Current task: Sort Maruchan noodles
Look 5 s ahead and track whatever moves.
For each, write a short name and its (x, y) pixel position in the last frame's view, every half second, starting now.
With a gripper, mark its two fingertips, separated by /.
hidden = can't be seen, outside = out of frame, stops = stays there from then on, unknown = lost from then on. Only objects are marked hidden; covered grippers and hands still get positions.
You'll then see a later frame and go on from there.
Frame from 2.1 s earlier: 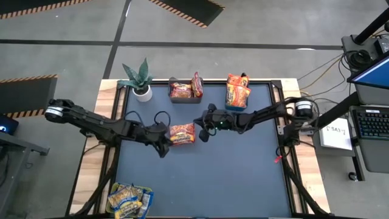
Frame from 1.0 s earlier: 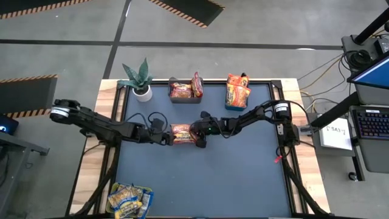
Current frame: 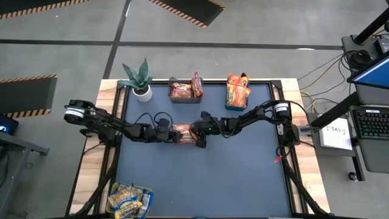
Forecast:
red Maruchan noodle packet: (184, 134) (185, 134) (185, 134) (186, 134) (191, 136) (193, 137) (194, 137) (194, 136) (194, 134) (190, 117) (184, 91)
robot's left gripper: (177, 134)/(183, 135) (179, 134)/(181, 135) (179, 135)/(181, 136) (180, 131)/(181, 132) (185, 133)/(186, 134) (185, 134)/(189, 136) (188, 134)/(193, 136) (190, 134)/(193, 135) (192, 133)/(193, 134) (187, 116)/(188, 117) (178, 85)/(180, 86)
robot's right gripper: (190, 130)/(190, 130) (190, 131)/(190, 131) (190, 133)/(191, 127) (195, 130)/(197, 123) (193, 130)/(194, 124) (196, 132)/(196, 126) (196, 131)/(197, 128) (196, 130)/(196, 129) (198, 126)/(198, 125) (209, 113)/(209, 111) (212, 100)/(212, 99)

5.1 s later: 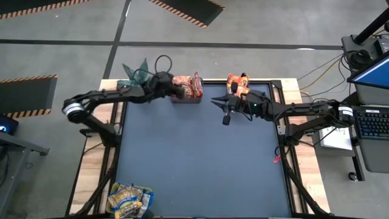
robot's left gripper: (179, 84)/(181, 85) (182, 84)/(185, 85) (178, 83)/(183, 87) (179, 86)/(183, 89) (178, 87)/(181, 89) (180, 82)/(182, 84) (179, 85)/(180, 87) (180, 84)/(182, 86) (170, 108)/(171, 111) (149, 109)/(150, 112) (147, 111)/(147, 114)
robot's right gripper: (212, 99)/(212, 98) (213, 96)/(213, 95) (213, 96)/(213, 95) (213, 96)/(213, 95) (213, 96)/(213, 95) (213, 96)/(213, 95) (213, 96)/(213, 95) (213, 97)/(214, 96) (220, 104)/(220, 103) (233, 110)/(233, 108) (244, 112)/(244, 111)

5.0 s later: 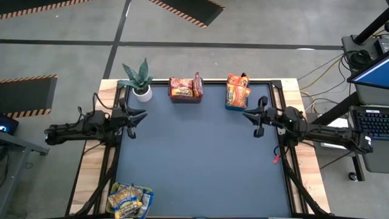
robot's right gripper: (244, 112)/(244, 111) (248, 112)/(249, 111) (256, 118)/(256, 116) (255, 119)/(255, 117) (252, 121)/(252, 119) (248, 122)/(248, 120) stops

